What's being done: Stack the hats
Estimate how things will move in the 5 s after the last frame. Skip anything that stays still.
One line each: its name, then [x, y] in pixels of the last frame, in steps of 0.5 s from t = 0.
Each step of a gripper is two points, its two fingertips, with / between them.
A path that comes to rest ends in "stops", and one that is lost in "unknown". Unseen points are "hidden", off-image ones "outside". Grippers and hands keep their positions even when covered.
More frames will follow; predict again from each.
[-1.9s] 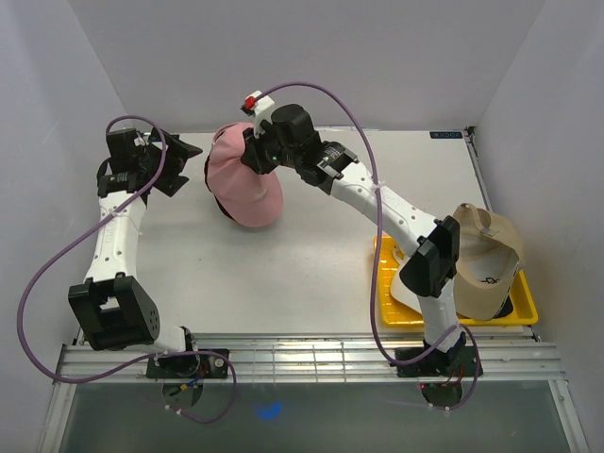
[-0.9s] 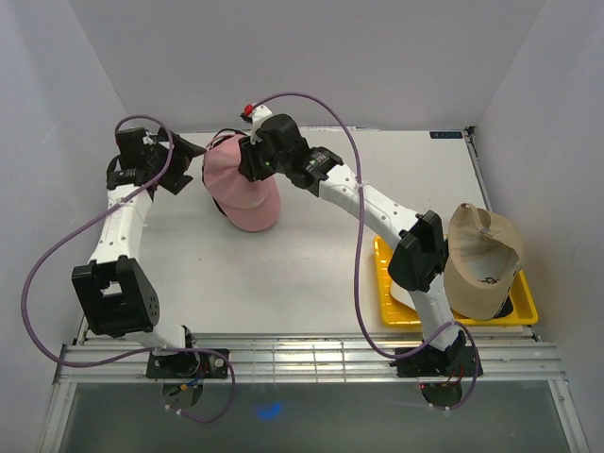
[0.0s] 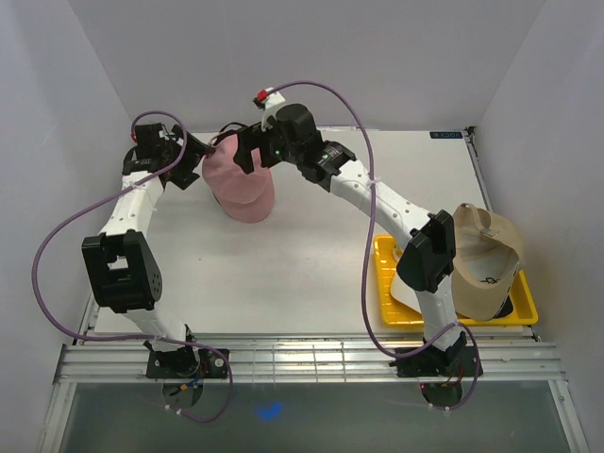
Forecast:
pink cap: [240, 176] [240, 175] [240, 175] [240, 175] [240, 175] [241, 173] [242, 172] [248, 176] [253, 188] [256, 201] [251, 203]
dark cap with looped strap: [239, 175] [240, 174] [240, 174] [240, 174] [240, 174] [241, 172] [242, 171] [248, 175] [253, 187] [256, 200] [250, 202]
robot's left gripper: [198, 174]/[213, 151] [200, 173]/[215, 150] [194, 162]/[209, 139] [194, 159]/[208, 137] [200, 149]/[214, 131] [206, 152]/[220, 134] [209, 151]/[223, 131] [216, 155]/[229, 134] [219, 167]/[232, 146] [223, 184]/[237, 162] [218, 183]/[236, 162]
robot's right gripper: [237, 158]/[264, 145] [257, 128]/[278, 126] [259, 137]/[277, 140] [260, 136]/[276, 140] [257, 135]/[271, 139] [253, 137]/[266, 141] [252, 139]/[266, 143] [253, 143]/[266, 148] [257, 152]/[269, 157] [261, 169]/[274, 174] [257, 172]/[275, 178]

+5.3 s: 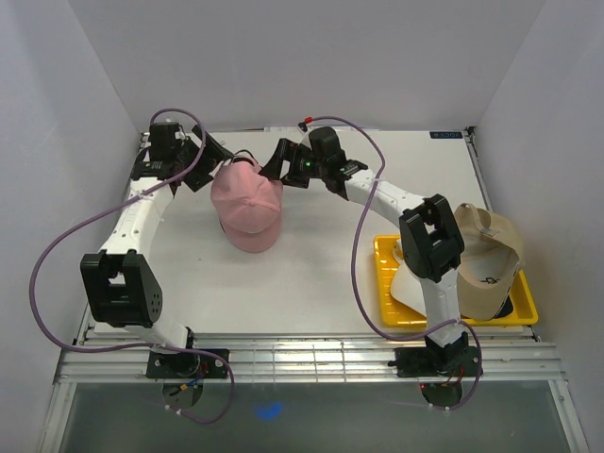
robot's left gripper: [213, 177]/[232, 155] [213, 179]/[232, 158] [203, 177]/[222, 157] [200, 165]/[219, 145] [207, 160]/[229, 145] [219, 176]/[241, 163] [219, 174]/[241, 159] [219, 165]/[242, 149] [217, 155]/[240, 140] [217, 147]/[238, 131] [309, 176]/[334, 173]
robot's right gripper: [259, 175]/[278, 182] [260, 174]/[282, 181] [266, 163]/[289, 171] [271, 149]/[294, 157] [246, 166]/[267, 162] [241, 169]/[262, 165] [240, 168]/[261, 165] [246, 166]/[270, 166] [253, 154]/[278, 155] [306, 145]/[336, 148] [402, 190]/[433, 199]

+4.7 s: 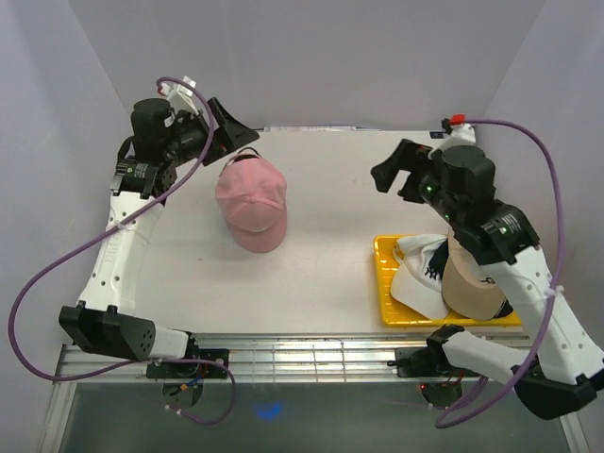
tan cap with R logo: [483, 261] [483, 261] [483, 261] [483, 261] [483, 261] [483, 261] [481, 260] [477, 254] [464, 221] [431, 188] [383, 176]
robot's left gripper: [236, 147]/[258, 135] [360, 213]/[388, 215] [366, 239]/[394, 241] [352, 240]/[379, 244] [351, 243]/[377, 248] [347, 253]/[373, 259] [342, 258]/[369, 265] [338, 253]/[364, 258] [347, 248]/[371, 255] [368, 214]/[394, 222] [351, 196]/[383, 205]
robot's right gripper: [372, 169]/[405, 176] [421, 185]/[452, 195] [441, 236]/[477, 254] [456, 227]/[489, 245] [480, 222]/[512, 244] [491, 239]/[520, 264] [495, 244]/[524, 269] [497, 263]/[501, 266] [500, 231]/[501, 231] [448, 191]/[449, 192] [393, 162]/[394, 162]

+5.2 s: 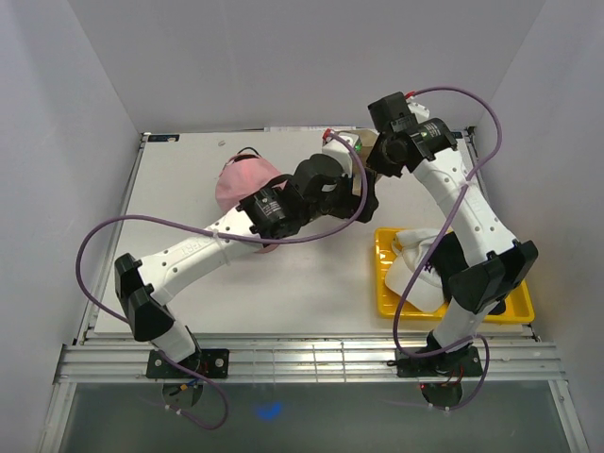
tan cap with R logo: [360, 170] [349, 172] [351, 173] [357, 181] [345, 161] [326, 133] [272, 99] [261, 113] [252, 130] [246, 148] [248, 164]
robot's left gripper: [344, 193]/[377, 203] [342, 201]/[372, 212] [355, 207]/[359, 209] [356, 209]/[358, 210] [348, 180]/[350, 180] [318, 157]/[319, 156] [267, 134]/[267, 133] [257, 154]/[257, 153] [246, 177]/[245, 176] [245, 190]/[244, 188] [245, 205]/[244, 204]
robot's right gripper: [377, 168]/[377, 169] [369, 166]/[370, 167] [369, 166]/[370, 167] [367, 164]/[376, 168] [352, 110]/[384, 127] [340, 107]/[366, 125] [309, 137]/[326, 158] [280, 140]/[292, 165] [280, 154]/[281, 156] [278, 173]/[280, 175] [278, 189]/[280, 191]

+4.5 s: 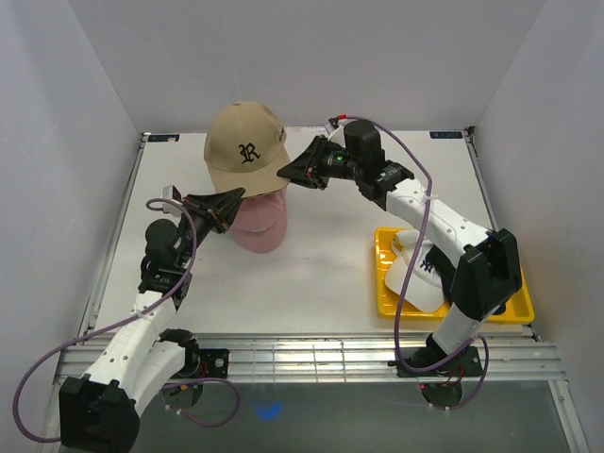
dark cap with looped strap: hidden hidden hidden hidden hidden [248, 204] [244, 208] [241, 210] [238, 213] stops
tan cap with R logo: [246, 149] [248, 165] [248, 179] [249, 189] [250, 197] [248, 204] [244, 210] [241, 212] [238, 214] stops
robot's left gripper: [245, 191]/[244, 189] [245, 206]/[244, 205] [246, 220]/[245, 219] [247, 230]/[246, 228] [248, 241]/[247, 240] [246, 248]/[246, 247] [243, 255]/[243, 254] [239, 259]/[240, 257] [236, 261]/[236, 258] [228, 273]/[231, 261] [227, 272]/[230, 260]
robot's right gripper: [278, 175]/[280, 177] [278, 190]/[280, 192] [278, 204]/[280, 205] [279, 214]/[281, 215] [281, 226]/[283, 228] [280, 233]/[282, 234] [277, 240]/[279, 241] [273, 244]/[275, 245] [270, 244]/[272, 246] stops

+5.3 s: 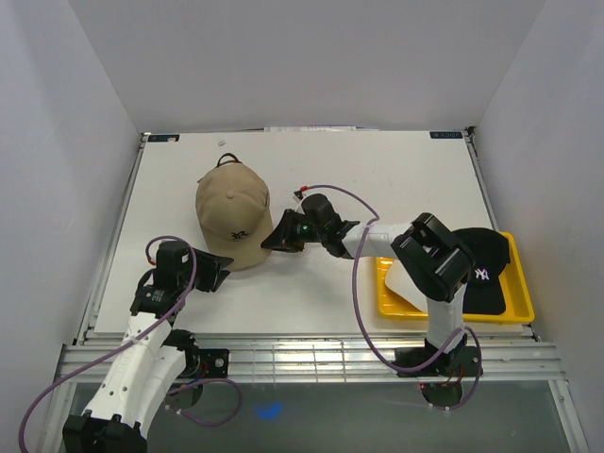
black NY cap: [471, 269] [471, 269] [471, 269] [471, 269] [471, 269] [471, 269] [471, 269] [468, 263] [461, 243] [426, 222] [400, 208]
robot's left gripper: [227, 271]/[231, 259] [229, 271]/[232, 260] [229, 269]/[232, 258] [226, 245]/[230, 235] [226, 220]/[231, 211] [237, 217]/[244, 210] [241, 222]/[247, 216] [241, 222]/[247, 216] [247, 223]/[254, 217] [279, 227]/[288, 224] [320, 214]/[331, 212]
robot's right gripper: [264, 246]/[267, 247] [264, 249]/[272, 251] [269, 256]/[280, 260] [302, 264]/[315, 267] [375, 225]/[390, 231] [431, 232]/[452, 246] [441, 240]/[458, 253] [448, 243]/[448, 243] [461, 211]/[461, 211] [451, 183]/[451, 183] [392, 181]/[392, 181]

